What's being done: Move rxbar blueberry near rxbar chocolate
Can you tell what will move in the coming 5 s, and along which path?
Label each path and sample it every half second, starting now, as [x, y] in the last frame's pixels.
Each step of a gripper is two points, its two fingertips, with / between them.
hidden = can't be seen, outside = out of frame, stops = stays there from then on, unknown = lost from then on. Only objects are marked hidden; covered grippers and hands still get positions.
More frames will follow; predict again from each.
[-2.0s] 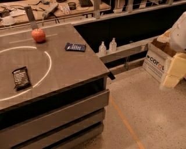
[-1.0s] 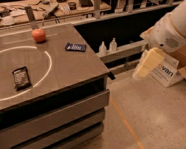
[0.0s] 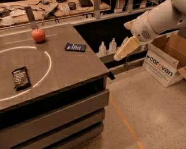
robot gripper: [116, 58]/[125, 25] [109, 56]/[119, 26] [102, 54]/[112, 27] [96, 53]/[102, 30] [88, 54]/[93, 33] [82, 56]/[87, 36] [77, 57]/[82, 39] [76, 56]/[80, 41] [74, 53]/[77, 43] [75, 52]/[76, 44] [74, 52]/[76, 45]

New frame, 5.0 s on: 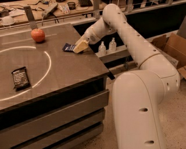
blue rxbar blueberry snack bar: [73, 48] [71, 49] [67, 50] [62, 54] [61, 54] [50, 58] [39, 61] [33, 64] [31, 67] stops
robot gripper: [74, 52]/[76, 45] [73, 52]/[74, 45] [68, 53]/[69, 46] [64, 57]/[65, 50] [63, 57]/[64, 49] [52, 60]/[53, 53] [42, 64]/[43, 56] [35, 67]/[36, 58] [31, 69]/[33, 59] [34, 72]/[41, 48] [51, 61]/[60, 35]

